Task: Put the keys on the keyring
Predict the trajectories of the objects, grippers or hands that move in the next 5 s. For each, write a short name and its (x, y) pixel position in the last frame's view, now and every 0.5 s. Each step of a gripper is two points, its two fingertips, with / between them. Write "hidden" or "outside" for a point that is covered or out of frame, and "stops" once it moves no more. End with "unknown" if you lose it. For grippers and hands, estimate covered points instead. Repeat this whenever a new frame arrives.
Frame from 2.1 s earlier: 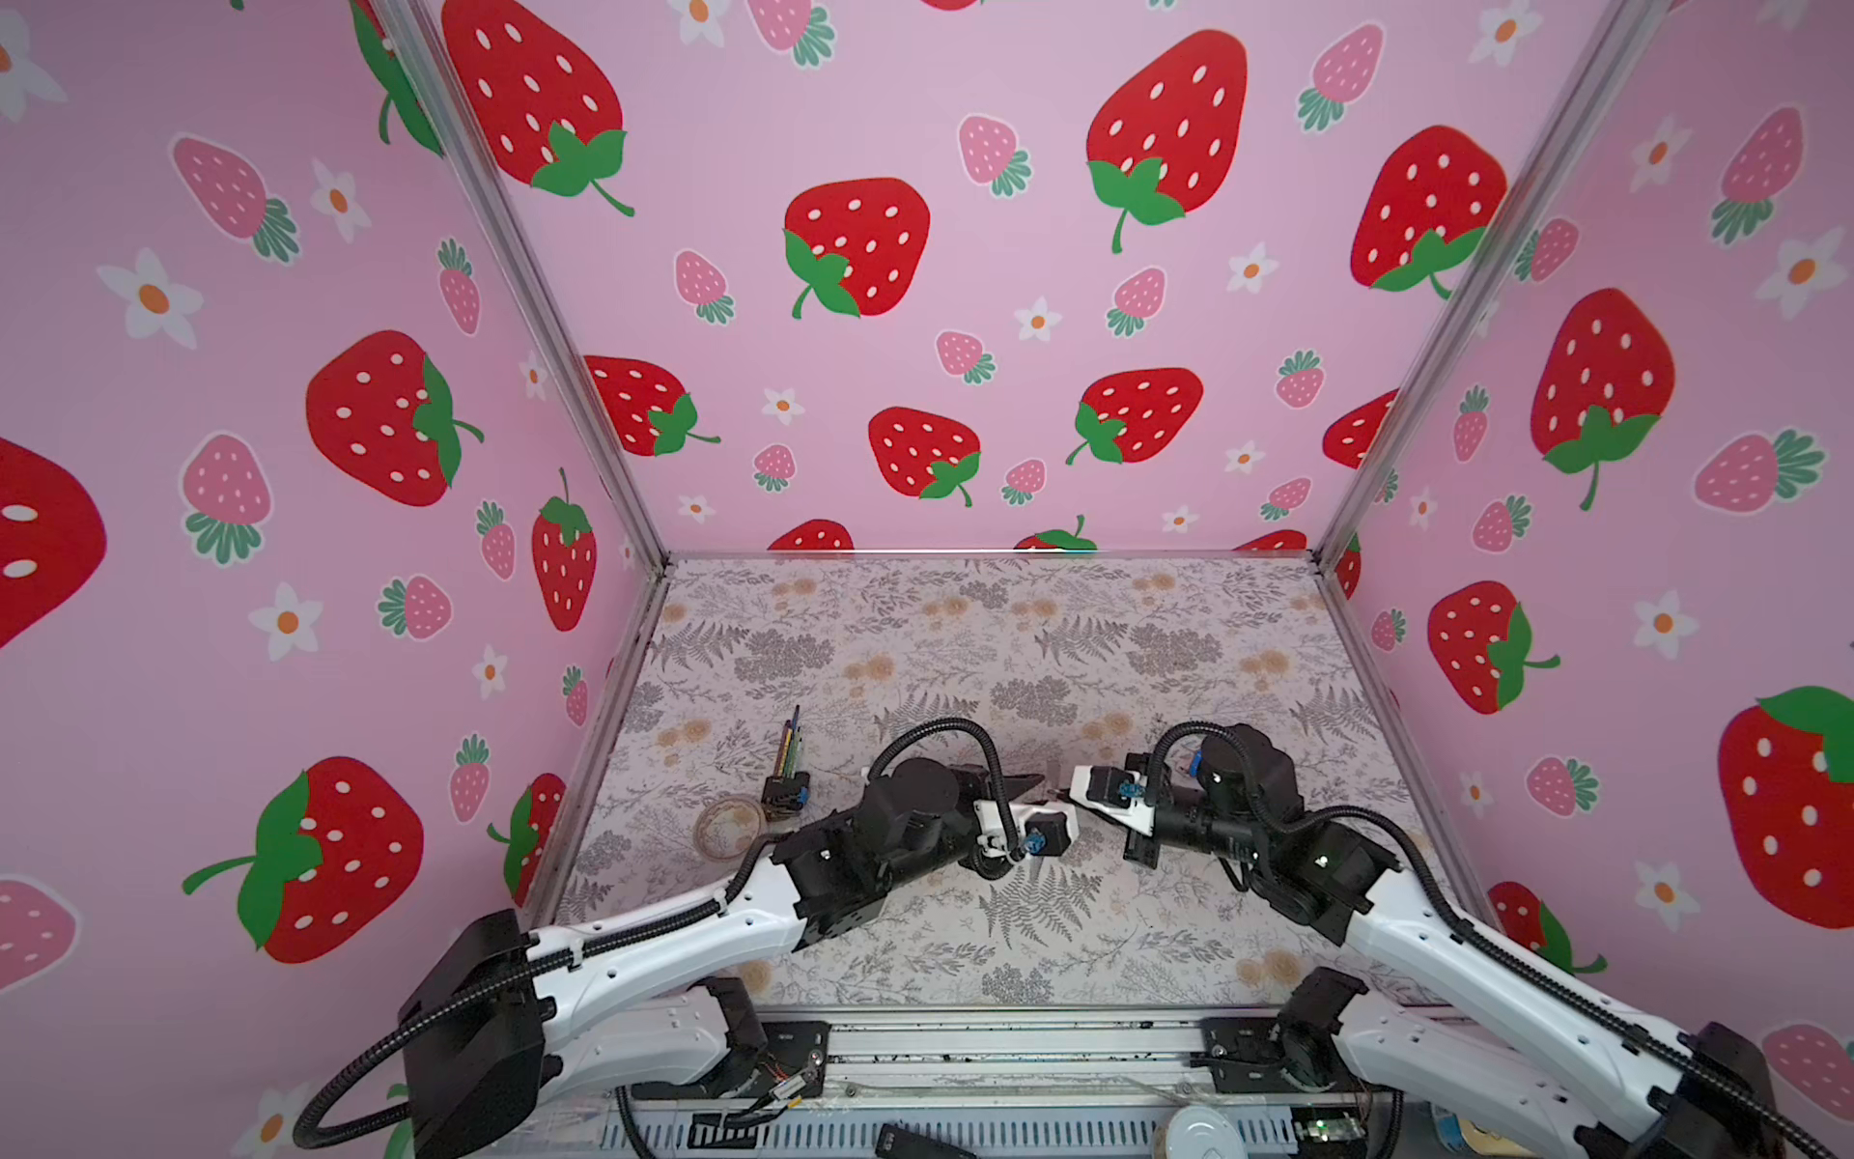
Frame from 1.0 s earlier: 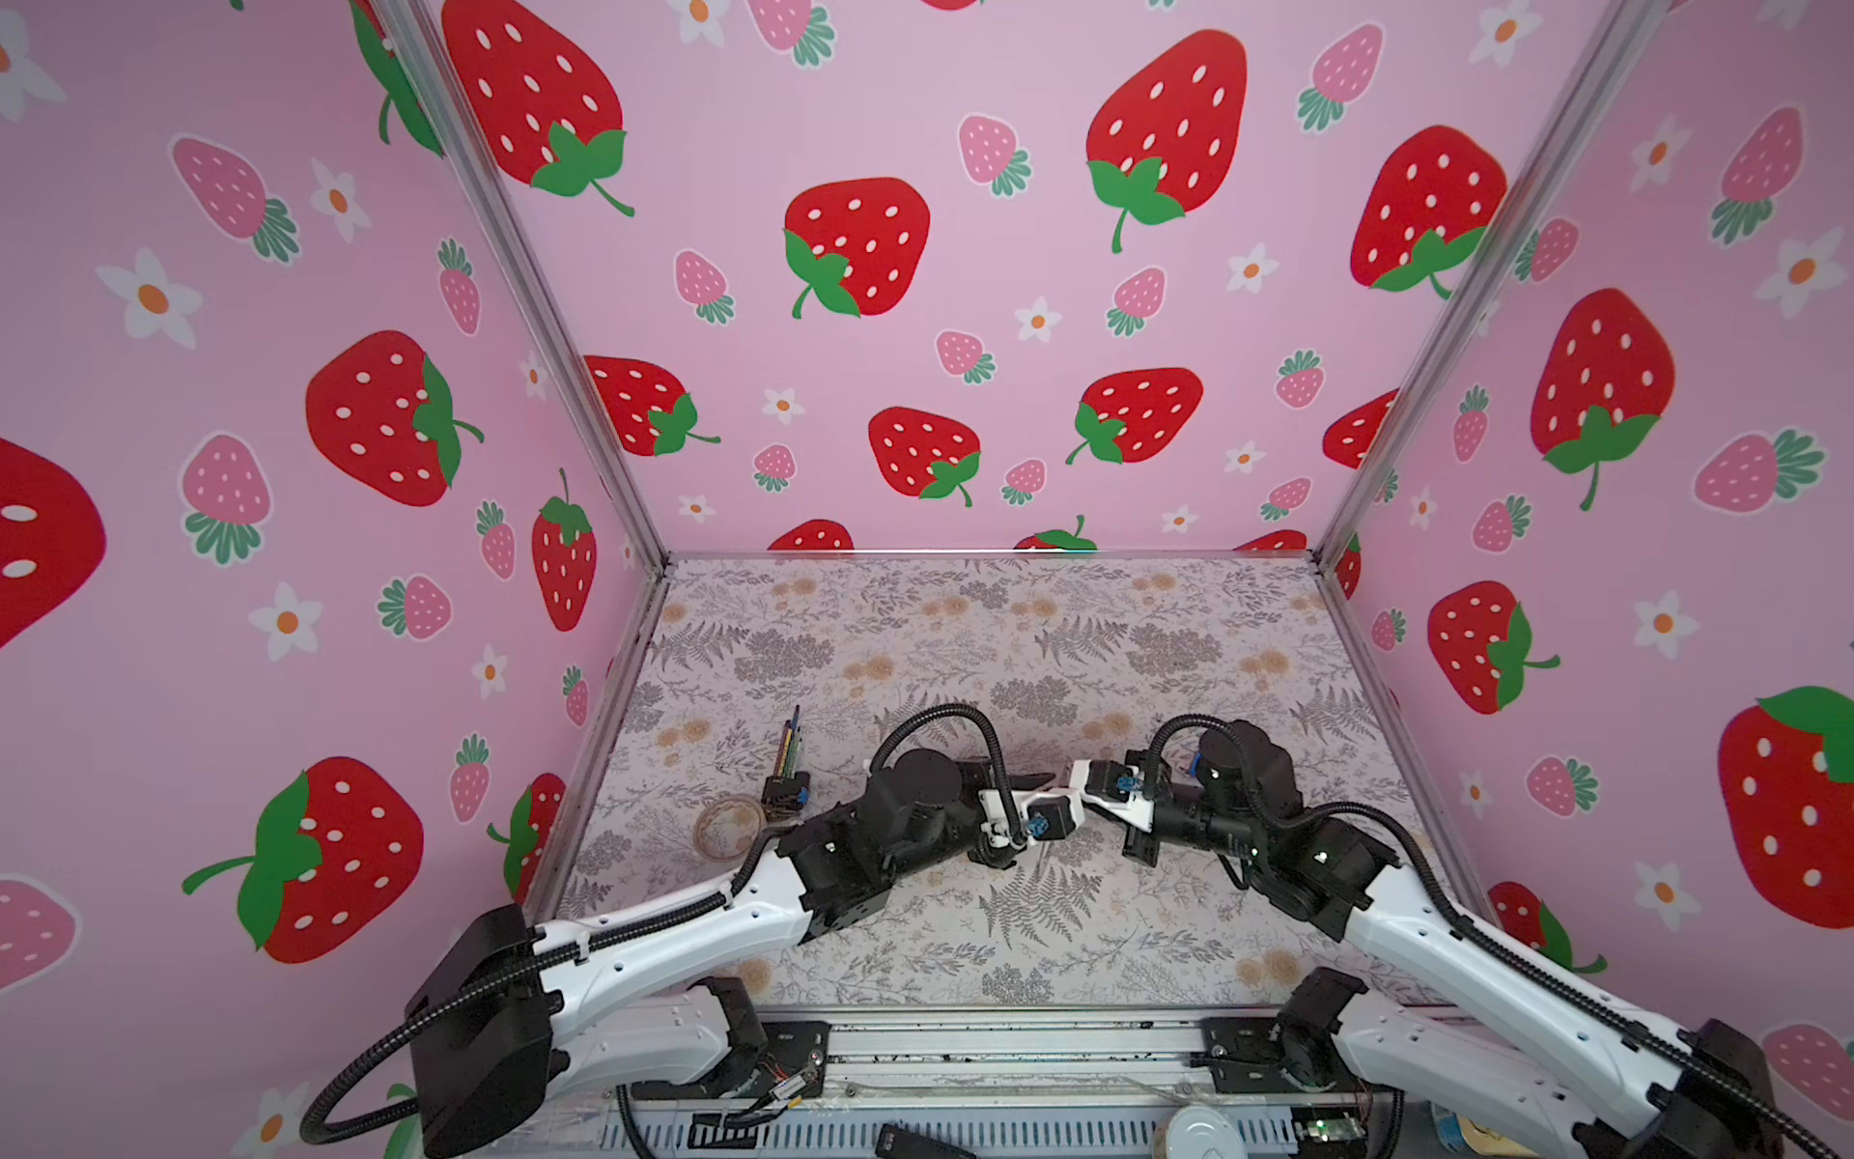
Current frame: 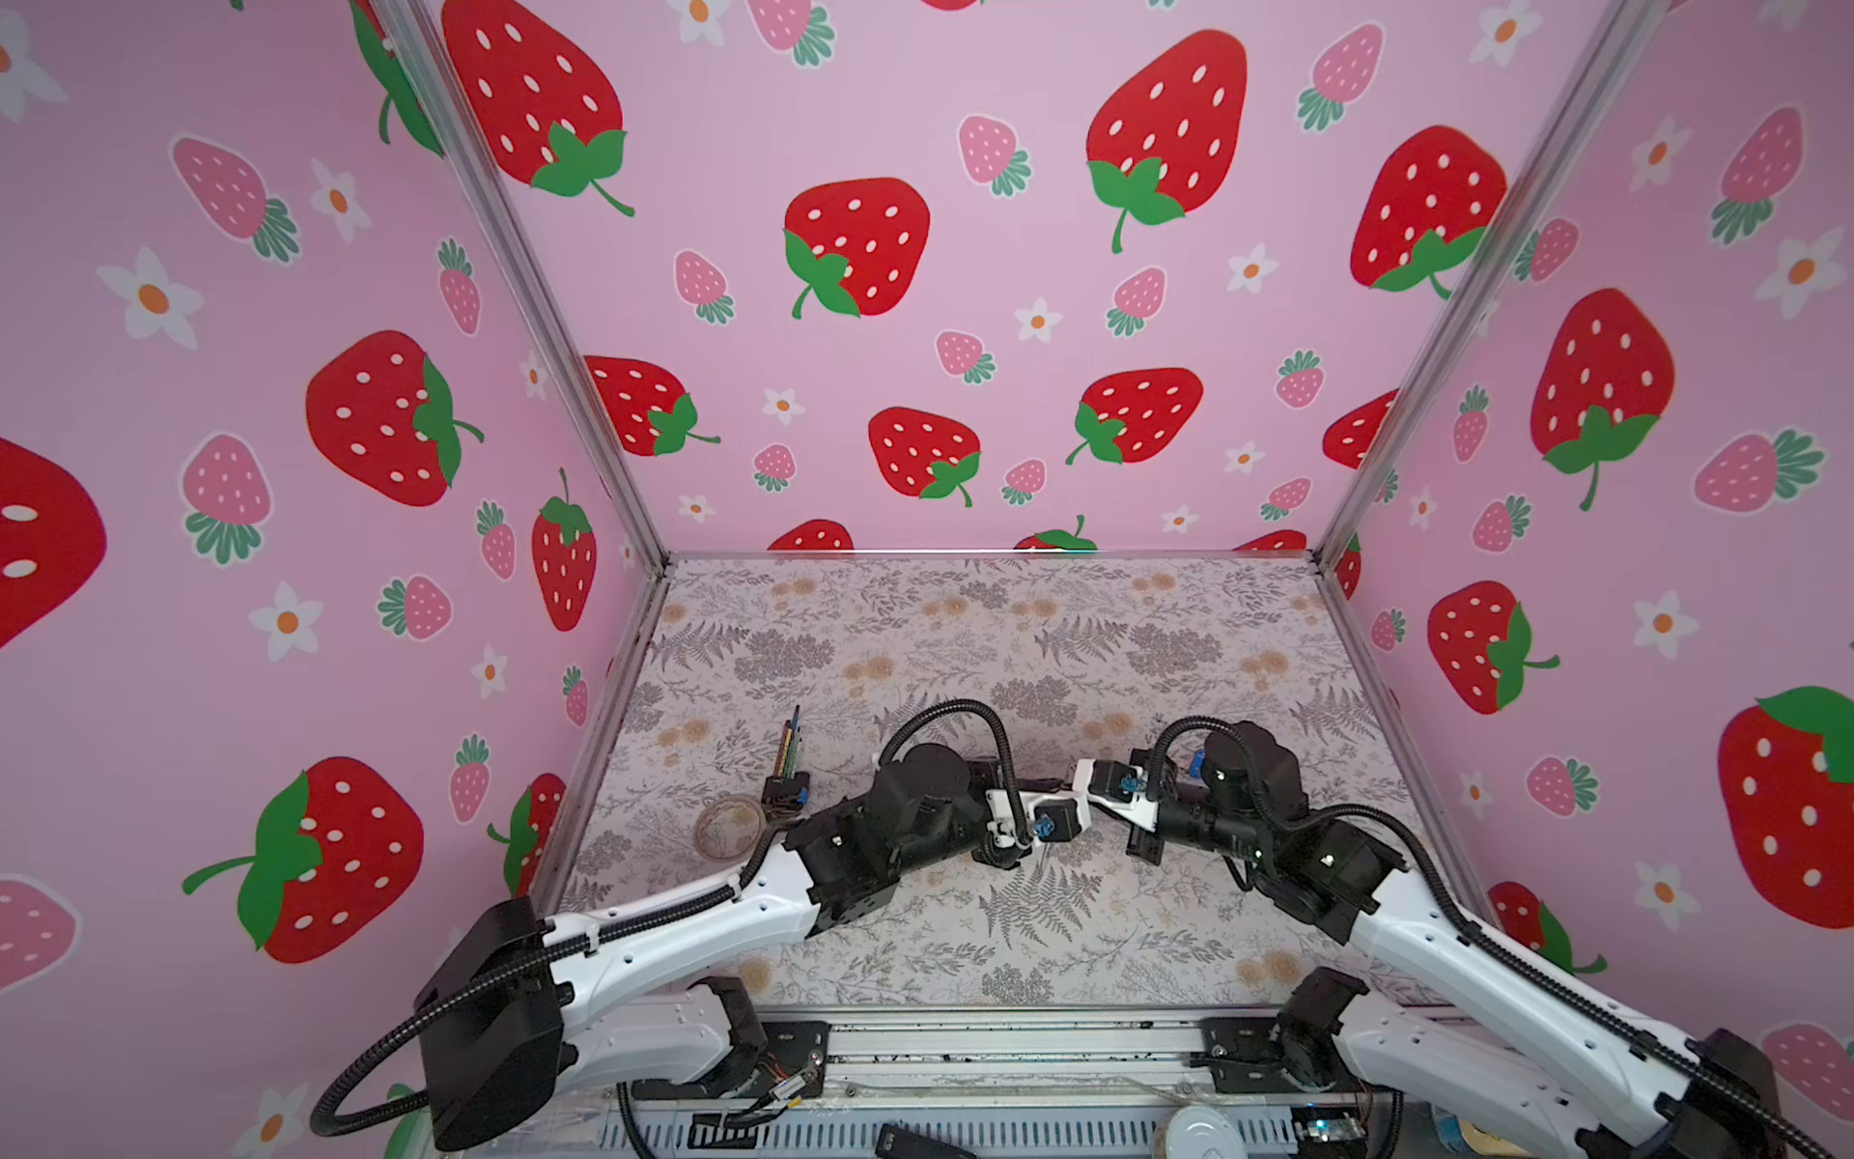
robot's left gripper: (1060, 780)/(1061, 789) (1047, 774)/(1050, 790) (1053, 782)/(1055, 796) (1054, 787)/(1055, 794) (1053, 790)/(1053, 791) (1047, 806)/(1047, 807) (1041, 803)/(1041, 803) stops
robot's right gripper: (1065, 790)/(1065, 790) (1064, 790)/(1064, 790) (1064, 790)/(1064, 790) (1063, 793)/(1063, 793) (1063, 799)/(1069, 774) (1081, 797)/(1097, 761) (1100, 758)/(1127, 736) (1144, 734)/(1189, 730) (1167, 733)/(1206, 733) (1188, 754)/(1207, 755) (1188, 755)/(1205, 757)

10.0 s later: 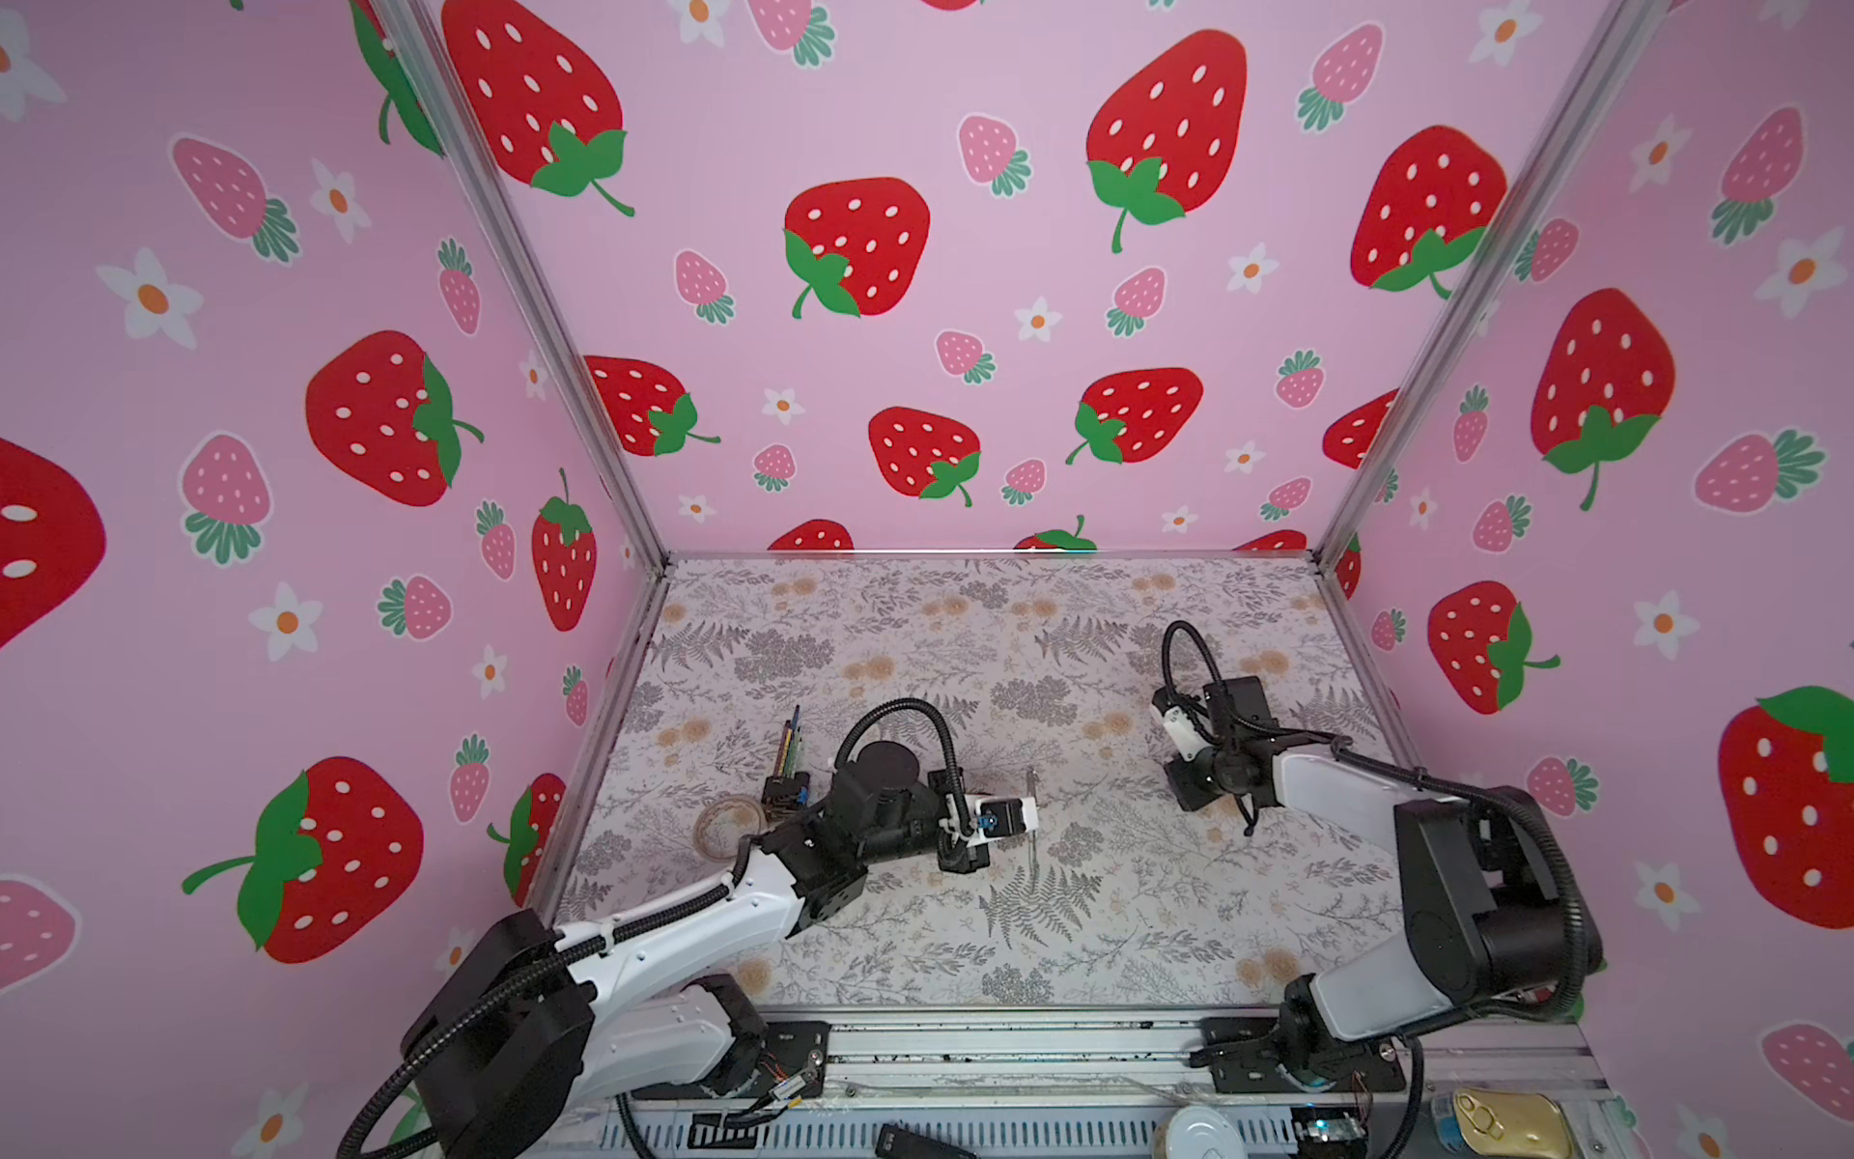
key with blue tag: hidden (1141, 753) (1104, 782) (1083, 800) (1078, 802) (1074, 803) (1073, 803) (1072, 803) (1068, 799) (1061, 784) (1059, 784)
robot's right gripper: (1175, 774)/(1175, 774) (1144, 748)/(1144, 748) (1095, 784)/(1095, 784) (1079, 787)/(1079, 787) (1072, 793)/(1072, 793) (1068, 797)/(1068, 797) (1067, 798)/(1067, 798) (1072, 799)/(1072, 799) (1073, 801)/(1080, 778) (1083, 797)/(1095, 773) (1069, 801)/(1078, 779)

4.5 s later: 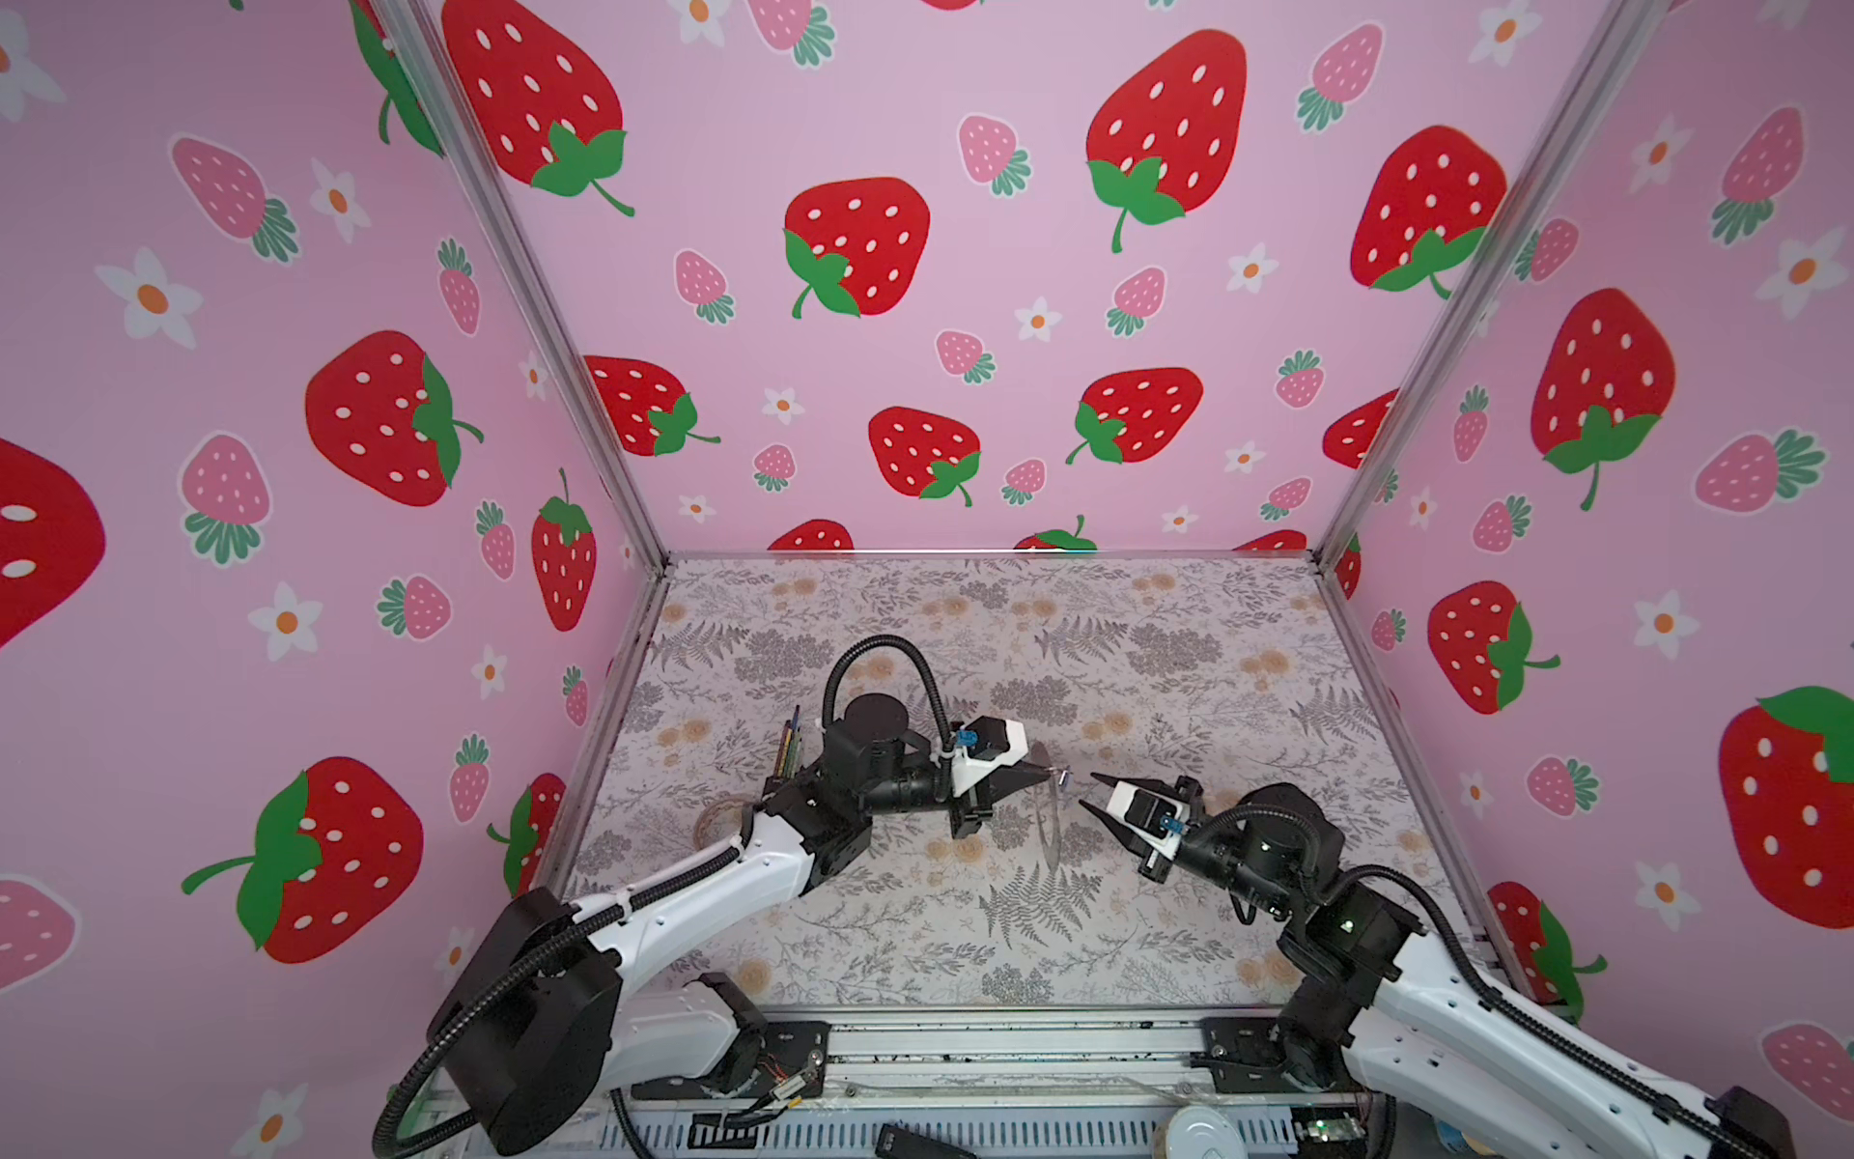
key with blue tag: (1060, 782) (1058, 784) (1059, 787) (1060, 789) (1061, 794) (1062, 803) (1060, 807) stops
robot's left gripper: (1044, 774)/(1044, 774) (1045, 778)/(1045, 779) (1047, 781)/(1047, 781) (1048, 784)/(1049, 784) (1048, 787)/(1048, 788) (1048, 790)/(1048, 790) (1045, 788)/(1047, 809) stops
robot's right gripper: (1082, 800)/(1093, 777) (1068, 800)/(1077, 779) (1071, 786)/(1079, 770) (1062, 781)/(1067, 769) (1061, 783)/(1065, 775) (1061, 786)/(1061, 786) (1059, 792)/(1059, 792) (1059, 798)/(1059, 798) (1056, 806)/(1056, 806) stops

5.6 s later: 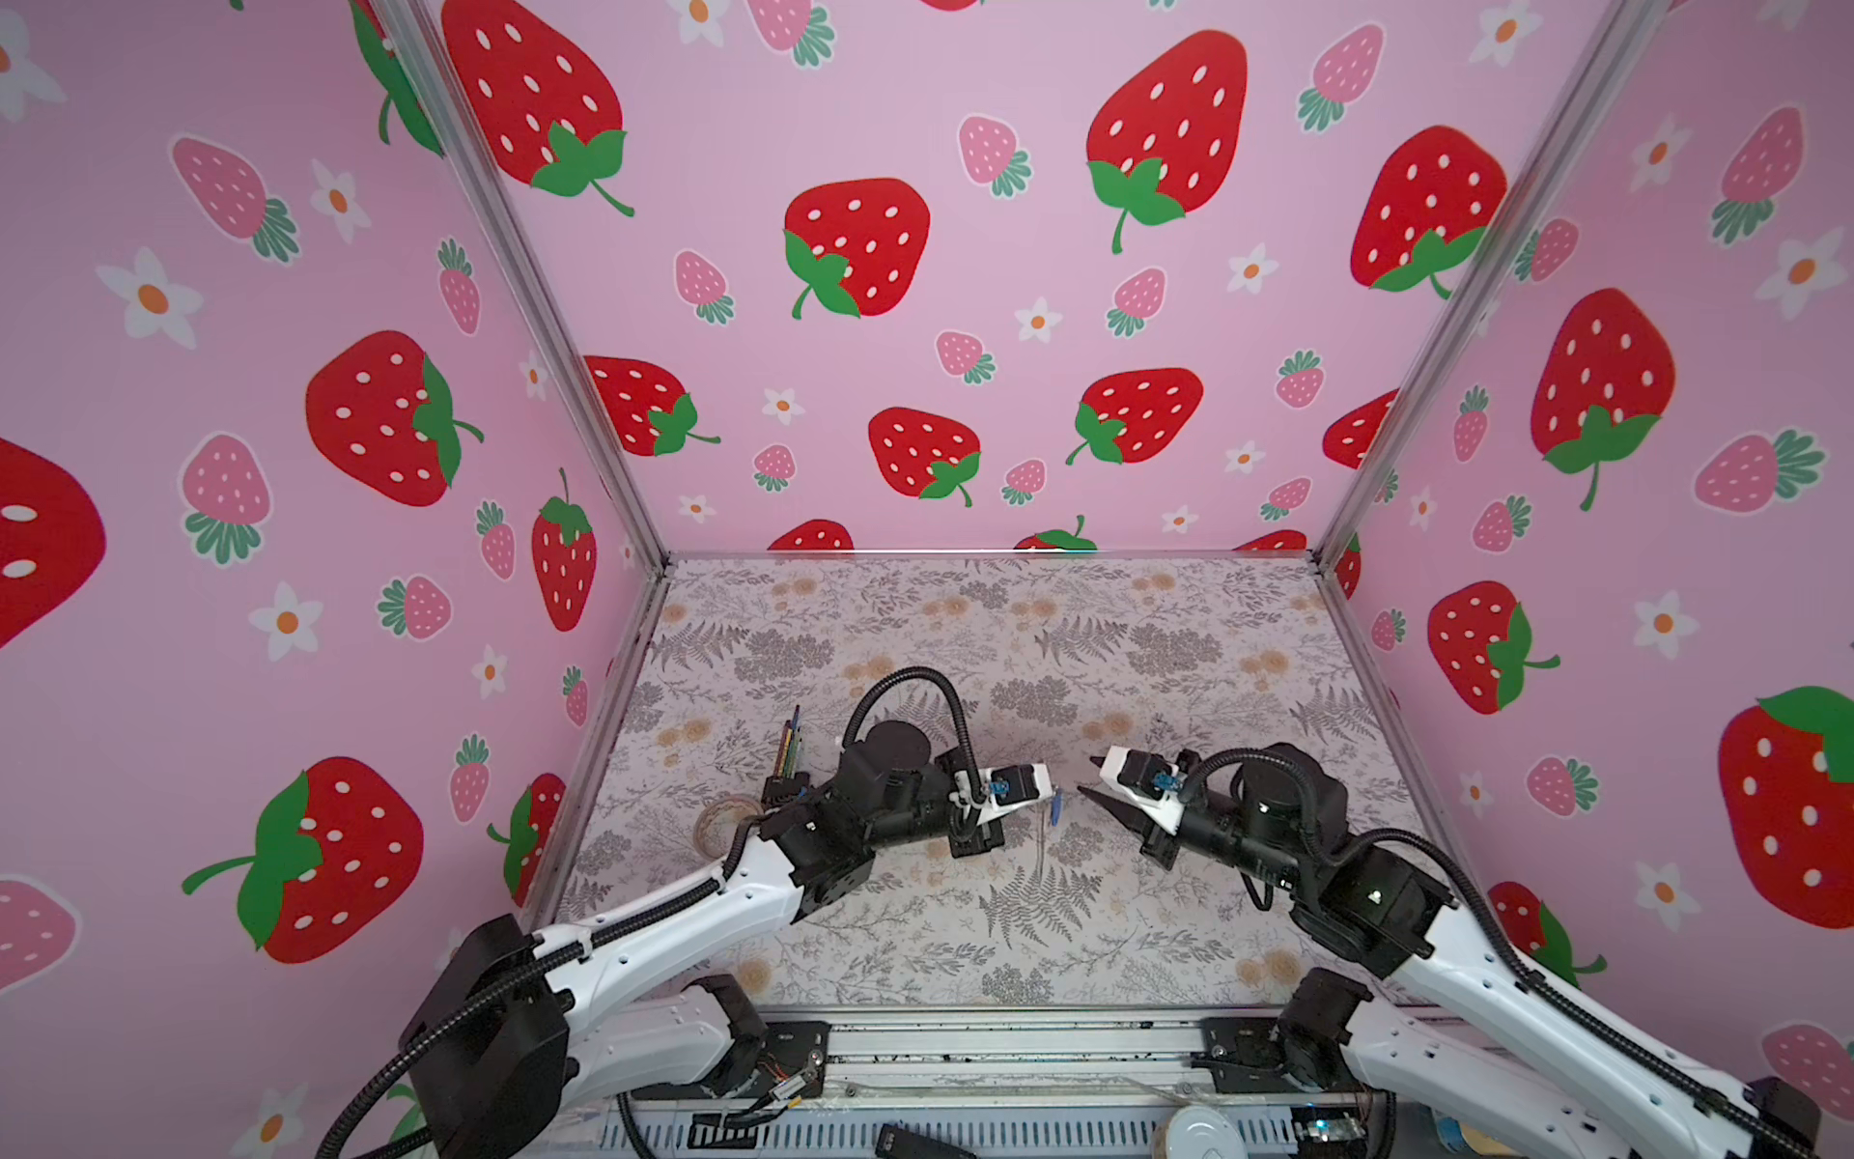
key with blue tag: (1054, 806) (1052, 779) (1046, 771) (1052, 765) (1046, 768) (1050, 761) (1051, 760) (1057, 757) (1063, 768) hidden hidden
robot's left gripper: (1042, 787)/(1042, 788) (1042, 765)/(1042, 765) (1043, 757)/(1043, 758) (1043, 754)/(1043, 754) (1043, 750)/(1043, 750) (1043, 750)/(1043, 750) (1043, 749)/(1043, 749) (1044, 749)/(1044, 750) (1039, 736)/(1039, 736) (1017, 757)/(1018, 757) (1010, 786)/(1010, 786)
robot's right gripper: (1080, 787)/(1091, 762) (1062, 788)/(1073, 766) (1047, 785)/(1057, 765) (1056, 767)/(1057, 766) (1045, 776)/(1053, 760) (1048, 765)/(1058, 749) (1039, 773)/(1046, 762) (1052, 757)/(1054, 754) (1052, 768)/(1053, 767) (1069, 770)/(1070, 770) (1068, 810)/(1069, 809)

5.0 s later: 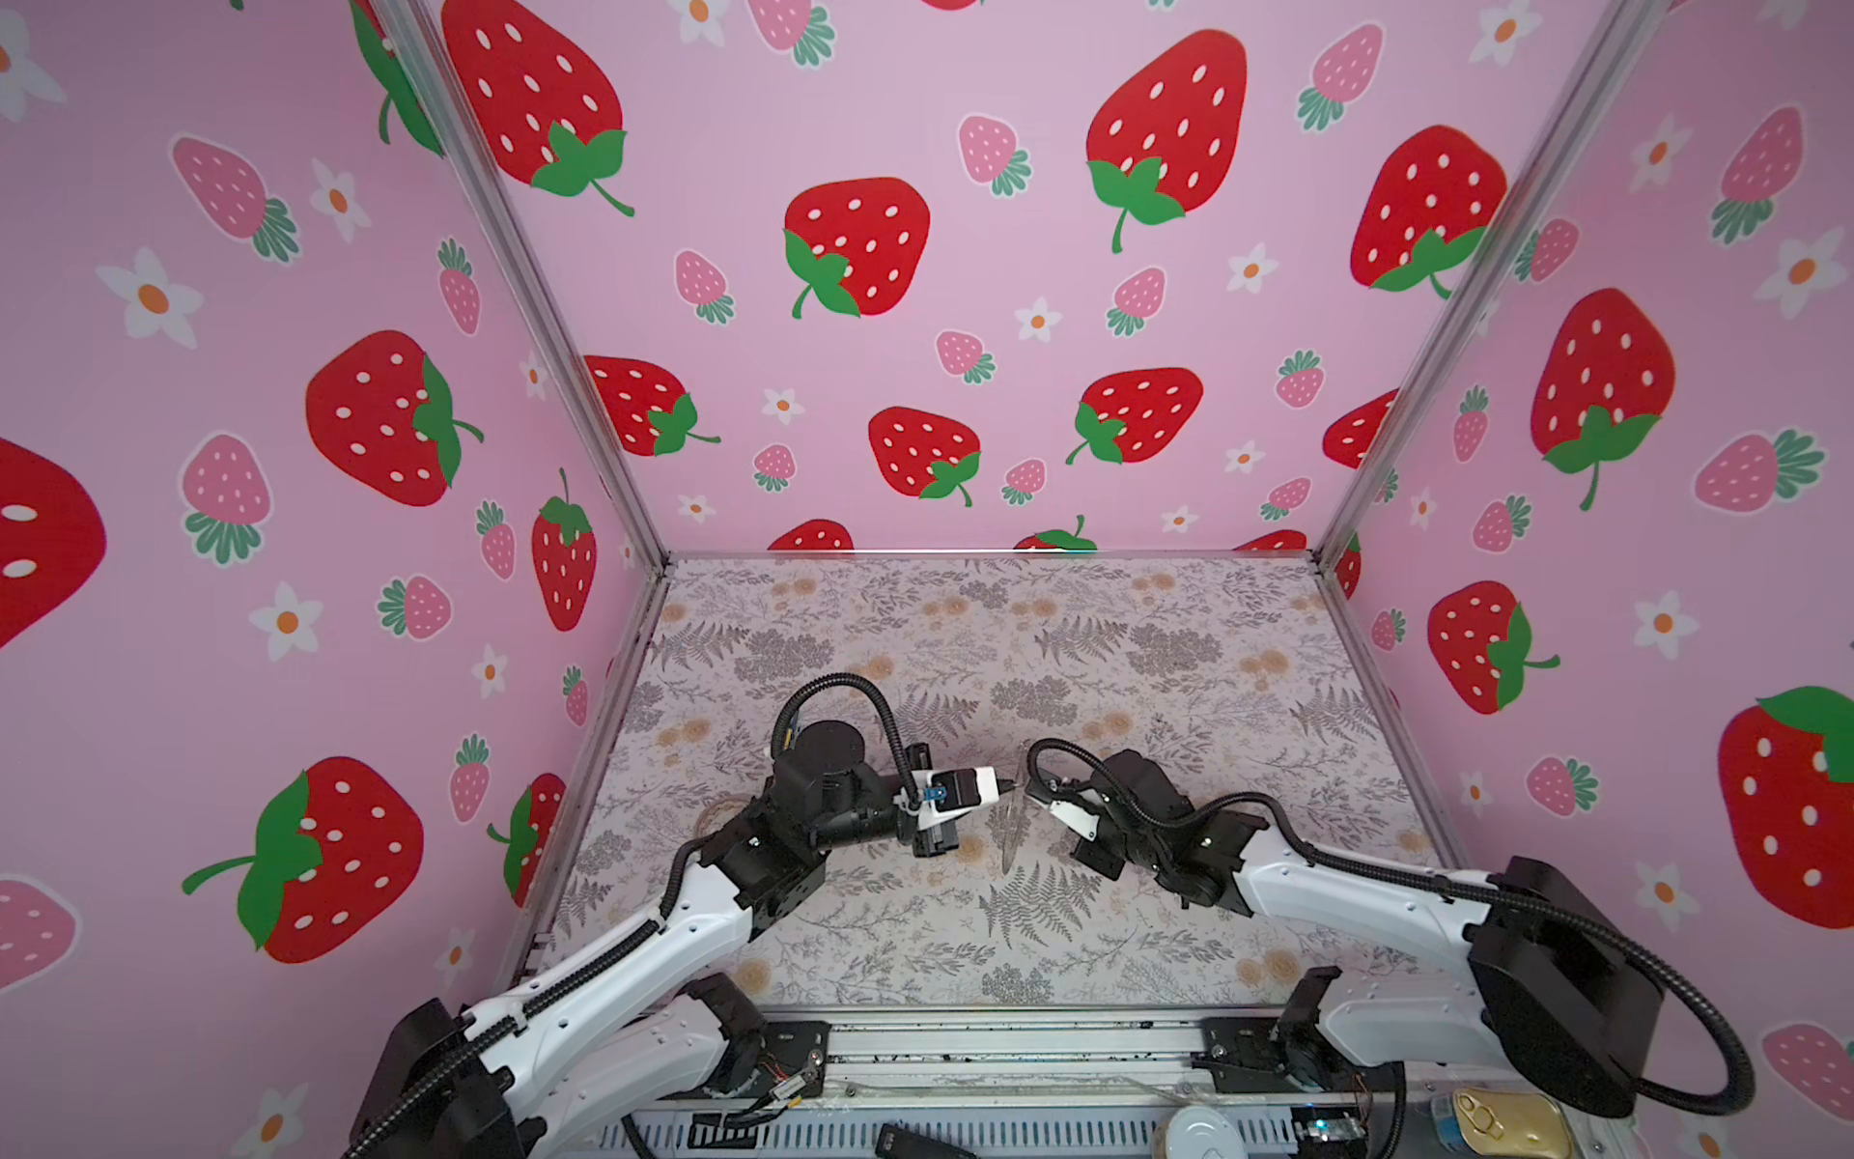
robot's left gripper: (1010, 786)/(1010, 786) (999, 780)/(999, 780) (981, 761)/(981, 761) stops
robot's right gripper: (1068, 810)/(1069, 809) (1085, 833)/(1090, 815) (1061, 814)/(1070, 792) (1044, 815)/(1056, 801) (1049, 824)/(1062, 812) (1051, 835)/(1056, 830) (1049, 827)/(1052, 824) (1046, 830)/(1056, 821) (1053, 845)/(1060, 837) stops

